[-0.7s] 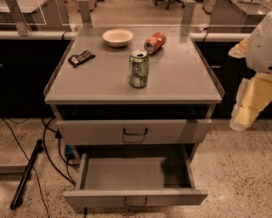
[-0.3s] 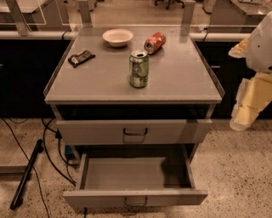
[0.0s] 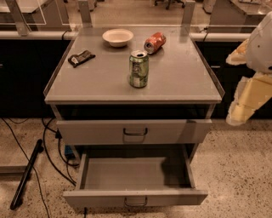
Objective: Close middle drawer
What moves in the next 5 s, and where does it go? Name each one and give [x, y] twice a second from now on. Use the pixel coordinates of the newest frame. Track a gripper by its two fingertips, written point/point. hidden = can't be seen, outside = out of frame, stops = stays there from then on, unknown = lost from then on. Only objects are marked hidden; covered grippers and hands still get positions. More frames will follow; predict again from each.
robot gripper: [227, 61]/[231, 122] [220, 100]/[220, 124] [213, 127]/[213, 138] [208, 150]/[208, 156] [206, 166]/[206, 171] [204, 179]/[204, 185] [198, 196]/[199, 201] [195, 211]/[196, 214] [191, 215]/[192, 216] [186, 211]/[187, 216] [179, 204]/[180, 209]

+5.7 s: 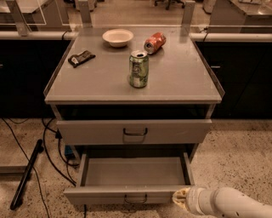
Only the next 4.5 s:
gray drawer with metal handle: [136, 174] [136, 170] [136, 166] [135, 157] [135, 154] [135, 153] [135, 148] [135, 145] stops
robot gripper: [173, 195]/[173, 200] [171, 189]/[171, 194] [169, 184]/[169, 188] [167, 177]/[167, 181] [165, 174]/[165, 178] [163, 172]/[163, 176] [160, 168]/[160, 171] [159, 165]/[158, 168] [161, 170]/[160, 173] [165, 177]/[164, 181]

